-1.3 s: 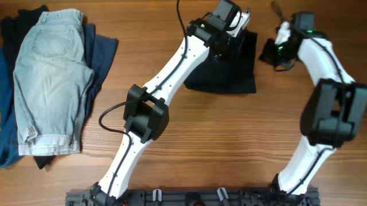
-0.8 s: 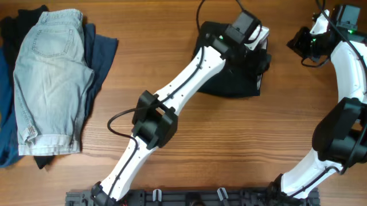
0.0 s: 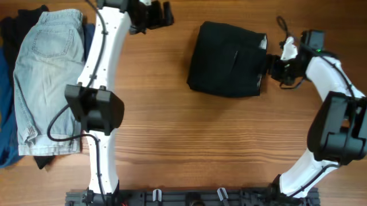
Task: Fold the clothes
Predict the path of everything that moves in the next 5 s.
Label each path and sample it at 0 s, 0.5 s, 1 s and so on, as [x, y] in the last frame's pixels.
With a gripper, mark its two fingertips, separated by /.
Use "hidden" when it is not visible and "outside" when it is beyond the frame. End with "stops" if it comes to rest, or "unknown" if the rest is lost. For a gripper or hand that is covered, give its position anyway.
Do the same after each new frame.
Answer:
folded black shorts: [228, 60] [249, 58] [290, 55] [325, 53] [329, 53] [329, 53] [326, 49] stops
robot's left gripper: [149, 27]/[174, 21] [127, 28]/[153, 21] [126, 31]/[152, 23] [126, 31]/[152, 24] [127, 30]/[153, 23] [128, 31]/[154, 24] [128, 31]/[154, 24] [115, 19]/[146, 13] [72, 42]/[118, 45] [59, 66]/[108, 72] [33, 33]/[84, 31]
robot's right gripper: [256, 69]/[272, 75] [248, 69]/[254, 72] [279, 60]/[279, 60] [344, 72]/[344, 73] [345, 64]/[339, 89] [333, 85]/[333, 86] [321, 76]/[322, 82] [339, 31]/[362, 47] [330, 33]/[357, 41] stops

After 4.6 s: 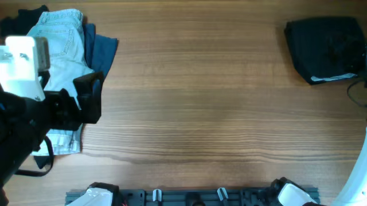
robot's left gripper: [53, 69]/[103, 72] [39, 43]/[87, 43] [90, 98]/[123, 102] [96, 109]/[125, 110] stops
robot's right gripper: [330, 33]/[357, 40] [329, 33]/[357, 40] [329, 33]/[356, 41] [329, 33]/[357, 41] [329, 33]/[356, 41] [328, 33]/[355, 41] [282, 66]/[324, 56] [267, 97]/[301, 91] [266, 103]/[299, 99] [259, 107]/[291, 102] [259, 107]/[291, 102]

